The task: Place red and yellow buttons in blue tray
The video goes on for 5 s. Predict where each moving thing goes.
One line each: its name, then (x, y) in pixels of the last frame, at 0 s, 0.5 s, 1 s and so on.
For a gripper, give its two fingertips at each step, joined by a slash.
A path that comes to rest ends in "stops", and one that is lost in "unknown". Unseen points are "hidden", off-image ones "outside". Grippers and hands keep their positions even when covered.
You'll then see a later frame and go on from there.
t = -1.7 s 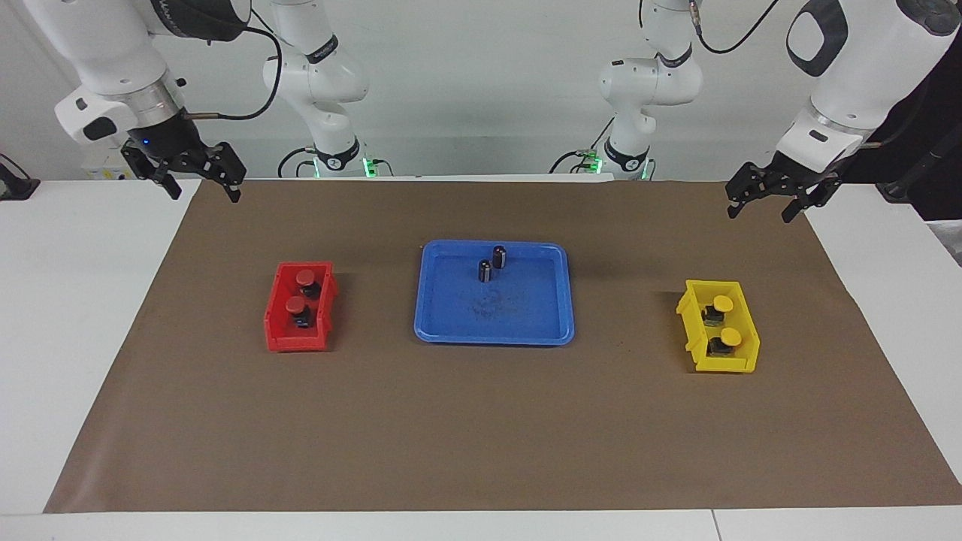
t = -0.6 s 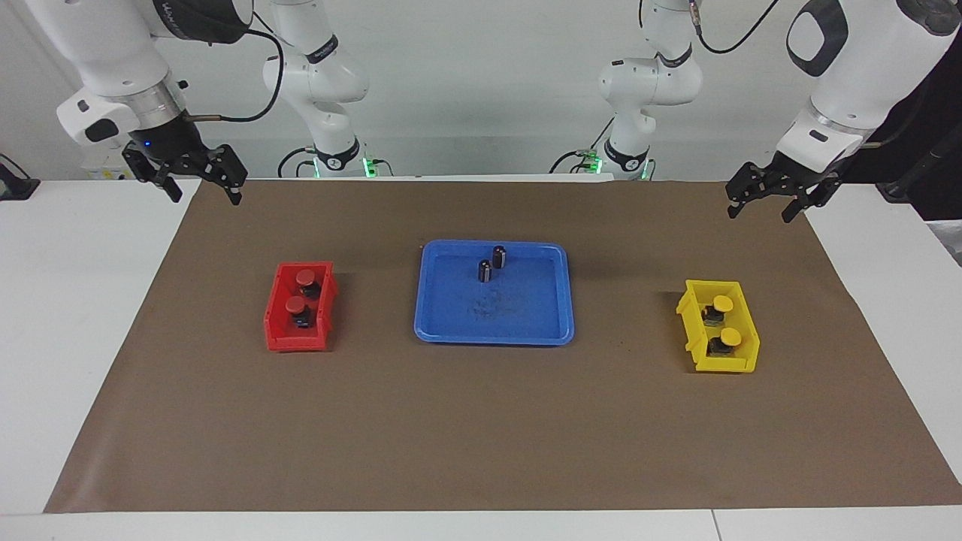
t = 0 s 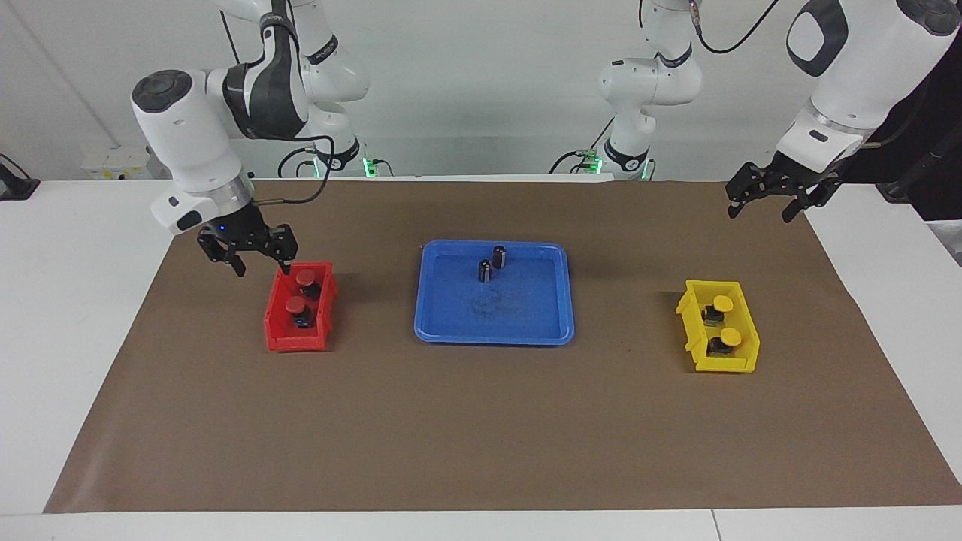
red push button: (299, 311) (299, 311) (299, 311) (299, 311) (301, 308) (333, 292) (462, 294) (487, 304) stops
yellow push button: (724, 341) (724, 341) (724, 341) (724, 341) (724, 341) (724, 341) (724, 341) (724, 341) (724, 341) (683, 321) (595, 310)
robot's left gripper: (736, 214)/(786, 218) (736, 214)/(786, 218) (736, 214)/(786, 218) (736, 214)/(786, 218) (733, 214)/(783, 218) (740, 249)/(788, 249) (733, 338)/(764, 336) (726, 341)/(756, 339) (720, 342)/(741, 340) (736, 307)/(756, 305) (559, 306)/(577, 305)
robot's right gripper: (242, 272)/(286, 271) (269, 306)/(300, 305) (277, 311)/(304, 310) (282, 310)/(308, 309) (286, 308)/(305, 307) (318, 290)/(340, 289) (456, 291)/(475, 291) (478, 301)/(496, 302) (461, 298)/(501, 302) (299, 279)/(349, 282) (267, 279)/(307, 278)

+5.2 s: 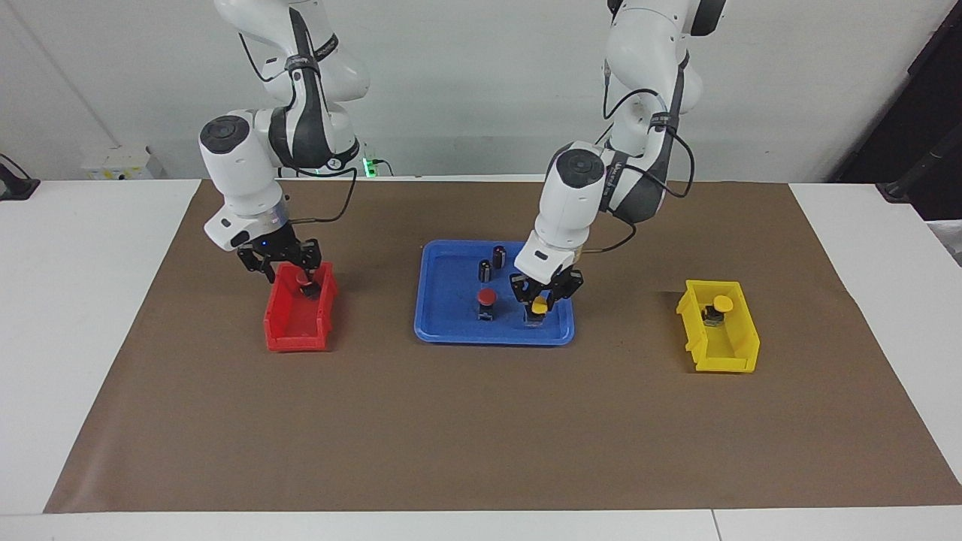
red push button: (308, 284) (308, 284) (308, 284) (308, 279) (349, 279) (448, 293) (442, 302) stops
yellow push button: (717, 310) (717, 310) (717, 310) (717, 310) (717, 310) (717, 310) (717, 310) (711, 309) (653, 299) (591, 299) (556, 308)
robot's left gripper: (527, 311)/(545, 310) (513, 313)/(532, 311) (565, 288)/(609, 283) (711, 235)/(759, 237) (738, 262)/(774, 262) (724, 301)/(753, 300) (711, 306)/(739, 305) (716, 310)/(733, 309) (709, 279)/(729, 279) (562, 301)/(581, 300) (551, 306)/(569, 306)
robot's right gripper: (274, 281)/(310, 279) (284, 285)/(314, 283) (290, 284)/(315, 283) (286, 281)/(305, 279) (346, 277)/(367, 276) (437, 293)/(456, 294) (431, 302)/(450, 302) (414, 300)/(450, 302) (272, 253)/(324, 262) (182, 196)/(238, 203) (184, 200)/(239, 203)

